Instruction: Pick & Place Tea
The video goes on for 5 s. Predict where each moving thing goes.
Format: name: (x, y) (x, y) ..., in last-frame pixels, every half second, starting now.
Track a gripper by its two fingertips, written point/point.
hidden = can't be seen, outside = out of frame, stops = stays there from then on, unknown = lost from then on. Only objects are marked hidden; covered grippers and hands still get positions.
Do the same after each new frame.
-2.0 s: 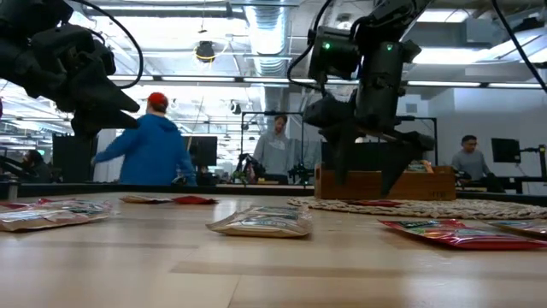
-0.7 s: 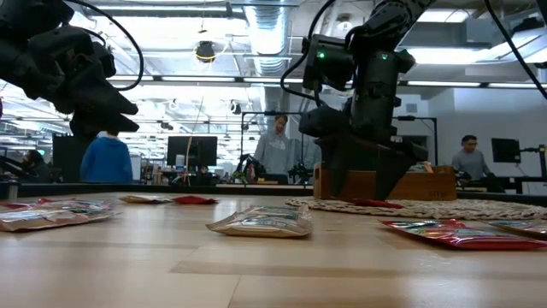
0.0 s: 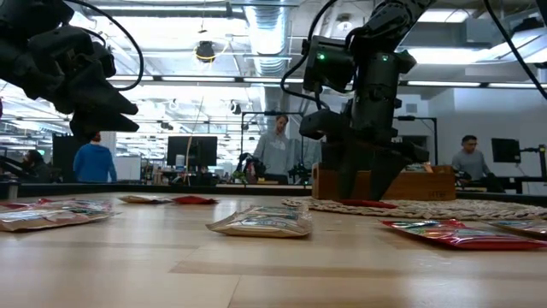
robot's right gripper: (348, 205)/(372, 210) (351, 206)/(365, 209) (343, 197)/(370, 204) (347, 177)/(369, 184) (353, 176)/(372, 183) (345, 174)/(366, 182) (333, 168)/(366, 185) (322, 164)/(350, 181) (342, 187)/(377, 195) (355, 204)/(384, 208) (358, 212)/(386, 212)

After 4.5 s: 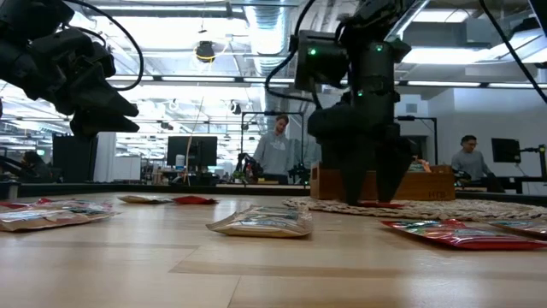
small red tea packet: (371, 204) (372, 203) (373, 203) (371, 201) (362, 184) (348, 145) (337, 105) (332, 67) (327, 52) (319, 41) (317, 43)
robot's left gripper: (138, 127)/(137, 113) (138, 127)/(137, 113) (138, 127)/(137, 113) (138, 127)/(137, 113) (138, 127)/(137, 113) (144, 115)/(143, 99) (164, 49)/(160, 23) (235, 6)/outside (282, 21)/(287, 7) (282, 38)/(289, 27) (290, 19)/(296, 1)
robot's right gripper: (355, 204)/(384, 208) (358, 212)/(386, 212) (360, 213)/(385, 213) (366, 214)/(386, 213) (359, 205)/(367, 205) (353, 175)/(356, 175) (327, 103)/(329, 104) (327, 71)/(329, 72) (319, 52)/(320, 52) (314, 46)/(315, 46) (313, 49)/(314, 49)

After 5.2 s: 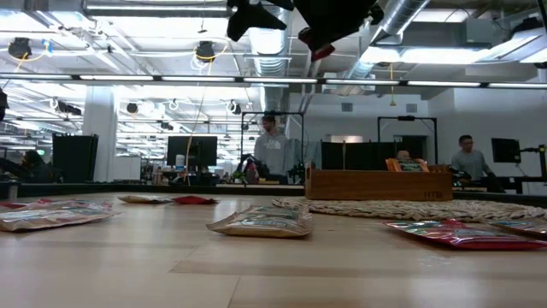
small red tea packet: (316, 44) (316, 44) (329, 71) (340, 101) (351, 106) (335, 118) (334, 142) (334, 150) (334, 153) (333, 158) (330, 161)
robot's left gripper: (287, 25)/(293, 8) (291, 32)/(298, 15) (265, 48)/(273, 37) (245, 62)/(252, 54) (196, 44)/(201, 29) (177, 55)/(180, 39) (174, 63)/(177, 47) stops
robot's right gripper: (311, 48)/(314, 48) (311, 48)/(313, 47) (325, 75)/(328, 75) (336, 105)/(339, 105) (354, 107)/(357, 107) (329, 122)/(332, 123) (328, 152)/(331, 152) (338, 156)/(341, 156) (332, 156)/(335, 156) (331, 163)/(334, 163) (324, 161)/(327, 161)

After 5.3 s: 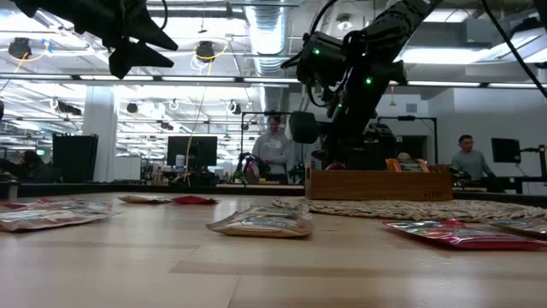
small red tea packet: (330, 164) (356, 166) (369, 168) (382, 170) (383, 170) (382, 169) (382, 169) (382, 169) (381, 171) stops
wooden tea box: (379, 183) (394, 183) stops
orange tea packets: (409, 175) (425, 175) stops
robot's right gripper: (327, 166)/(329, 166) (352, 164)/(355, 164) (379, 157)/(381, 156) (387, 174)/(390, 173) (380, 173)/(387, 172) (374, 174)/(391, 171) (374, 176)/(394, 173) (369, 172)/(388, 168) (375, 182)/(393, 177) (375, 183)/(392, 177) (375, 187)/(394, 182)

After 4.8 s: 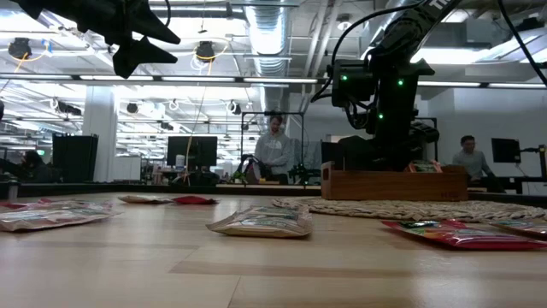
wooden tea box: (394, 183) (390, 183) (382, 183) stops
orange tea packets: (425, 175) (421, 175) (412, 175) stops
robot's right gripper: (375, 184)/(392, 179) (374, 188)/(395, 183) (368, 179)/(389, 174) (365, 175)/(386, 171) (362, 167)/(382, 161) (365, 167)/(385, 162) (367, 159)/(387, 153) (376, 160)/(397, 154) (366, 84)/(385, 79) (398, 47)/(413, 54) (404, 91)/(417, 100)

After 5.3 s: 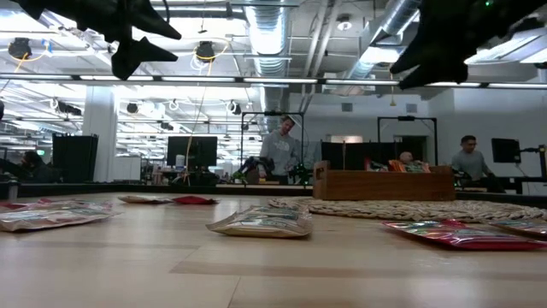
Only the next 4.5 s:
robot's left gripper: (178, 56)/(181, 37) (175, 44)/(172, 19) (184, 44)/(181, 21) (220, 59)/(218, 35) (243, 83)/(247, 58) (217, 115)/(234, 102) (225, 149)/(242, 143) (225, 149)/(243, 142) (221, 151)/(256, 135) (211, 167)/(251, 154)
robot's right gripper: (391, 76)/(398, 89) (381, 69)/(378, 88) (446, 34)/(430, 64) (463, 37)/(443, 69) (463, 32)/(443, 65) stops

